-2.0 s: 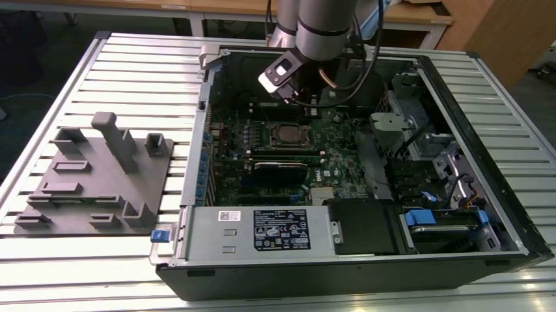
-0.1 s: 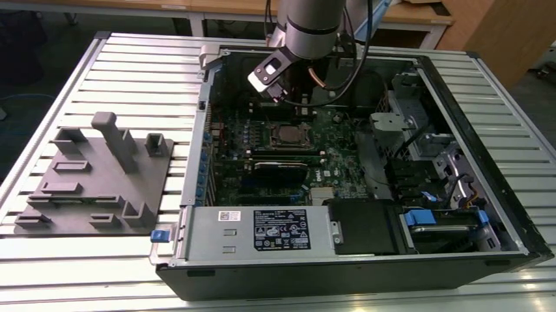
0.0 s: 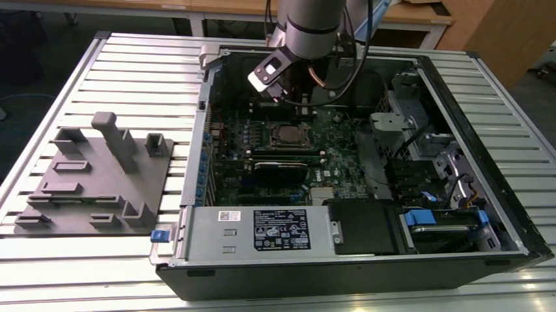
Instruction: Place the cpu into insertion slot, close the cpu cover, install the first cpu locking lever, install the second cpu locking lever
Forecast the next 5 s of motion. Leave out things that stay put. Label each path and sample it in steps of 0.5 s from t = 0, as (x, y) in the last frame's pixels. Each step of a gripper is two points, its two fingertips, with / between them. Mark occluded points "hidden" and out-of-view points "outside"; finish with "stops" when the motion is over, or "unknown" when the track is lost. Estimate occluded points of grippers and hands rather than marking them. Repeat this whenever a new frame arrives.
gripper: (295, 129)/(295, 129) (295, 128)/(295, 128) (296, 126)/(296, 126) (296, 124)/(296, 123) (296, 121)/(296, 121) stops

